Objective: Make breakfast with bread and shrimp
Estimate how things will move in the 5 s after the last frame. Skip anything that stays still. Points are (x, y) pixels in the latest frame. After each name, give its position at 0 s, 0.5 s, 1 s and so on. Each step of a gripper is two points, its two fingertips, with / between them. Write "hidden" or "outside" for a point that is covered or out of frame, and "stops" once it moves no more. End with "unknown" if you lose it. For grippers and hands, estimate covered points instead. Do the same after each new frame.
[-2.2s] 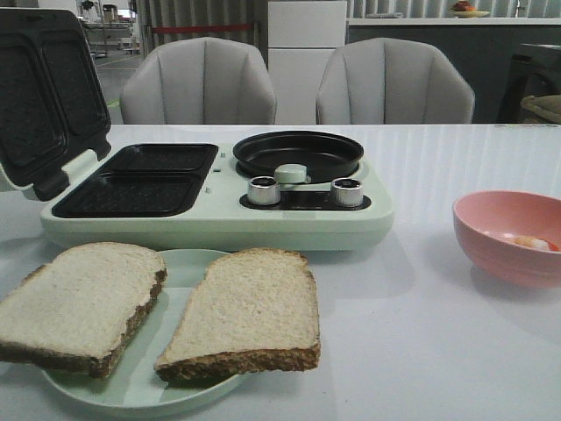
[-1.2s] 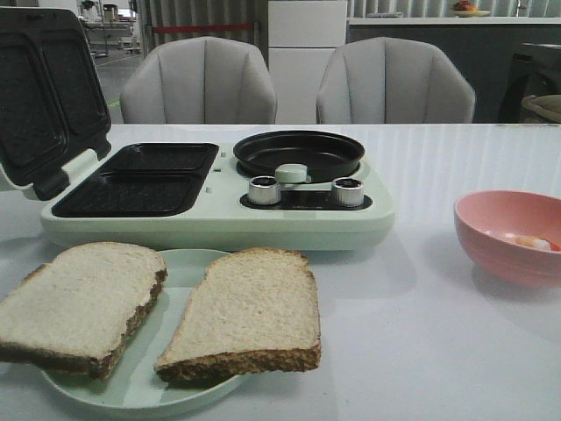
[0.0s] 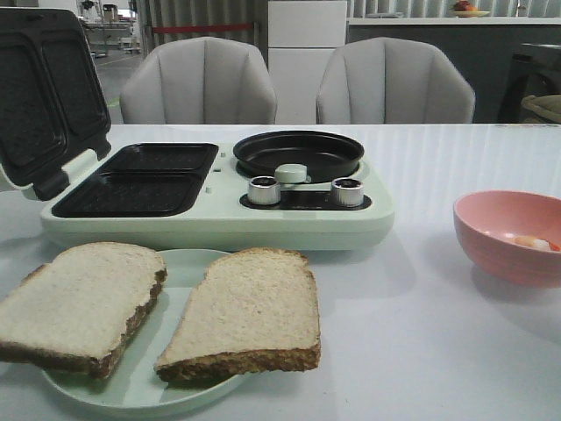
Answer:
pale bread slice: (77, 307) (77, 307) (77, 307) (77, 307) (77, 307) (77, 307) (77, 307) (78, 298) (77, 283) (73, 176) (68, 72)
robot's left gripper: outside outside outside outside outside outside (1, 262)/outside (3, 286)/outside outside outside outside

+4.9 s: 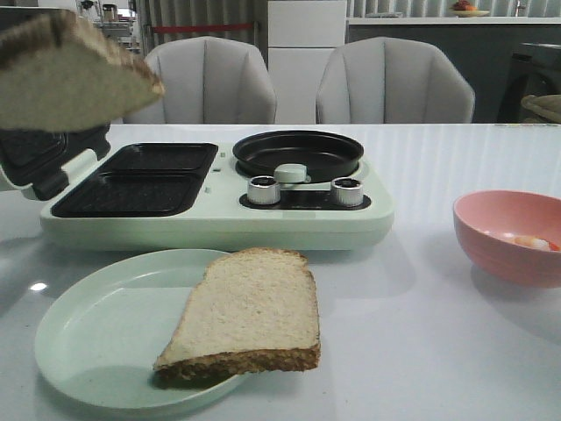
pale bread slice: (68, 72) hidden hidden (174, 47) (170, 75) (165, 110) (160, 145) (160, 149) stops
robot's left gripper: outside outside outside outside (111, 47)/(119, 70) (116, 100)/(120, 119) (122, 95)/(130, 133) (82, 69)/(101, 108) outside/(87, 16) outside outside

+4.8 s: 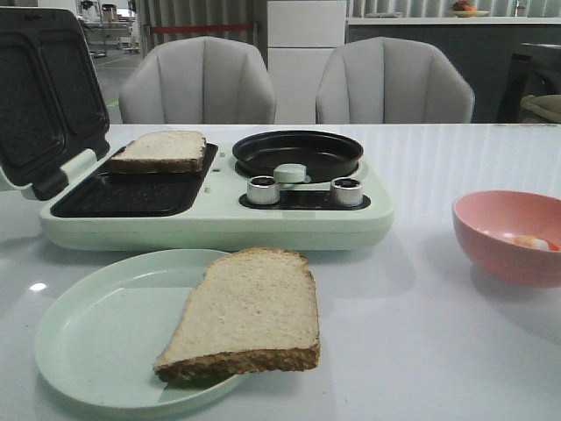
tan bread slice: (245, 315) (245, 315) (245, 315) (245, 315) (245, 315) (245, 315) (248, 309) (247, 213) (202, 107) (128, 106) (114, 158)
robot's right gripper: outside outside (454, 209)/(527, 240) (356, 281)/(419, 314) (294, 276)/(343, 314) (272, 298)/(307, 330) (277, 300)/(298, 319) (274, 193)/(295, 213) (222, 64)/(243, 87) (145, 81)/(164, 98) (132, 131)/(154, 147)

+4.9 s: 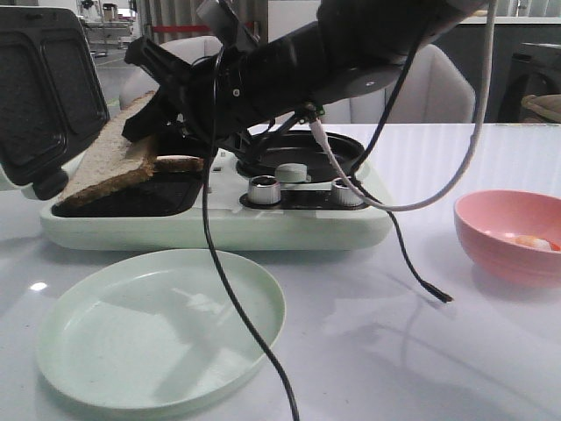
tan bread slice: (112, 153) (119, 172) (122, 180) stops
robot's right gripper: (132, 129)/(151, 144) (134, 133)/(176, 160) (160, 51)/(210, 72) (313, 12)/(371, 17) outside outside stops

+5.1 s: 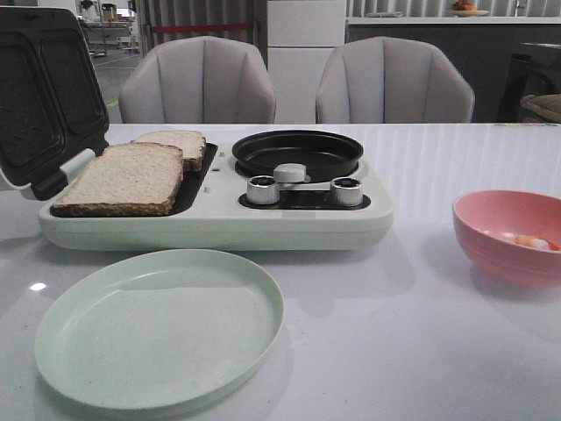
sandwich maker lid: (46, 101) (59, 100) (82, 112) (111, 133) (133, 148) stops
robot's left gripper: outside outside (68, 21)/(76, 15) (138, 19)/(145, 12) outside outside outside stops

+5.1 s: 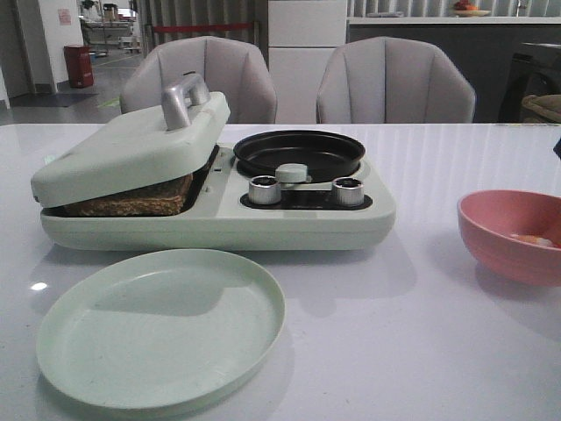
pink bowl: (524, 237) (496, 161) (381, 43) (335, 38) (307, 66) (300, 73) (336, 44) (454, 24) (531, 135) (512, 216) (502, 236)
orange and white shrimp: (534, 242) (499, 172) (372, 76) (335, 75) (293, 119) (266, 153) (261, 159) stops
robot's right gripper: outside (559, 152)/outside outside outside (305, 18)/(307, 1) (286, 24)/(286, 6) (319, 3)/outside outside outside outside (555, 222)/outside

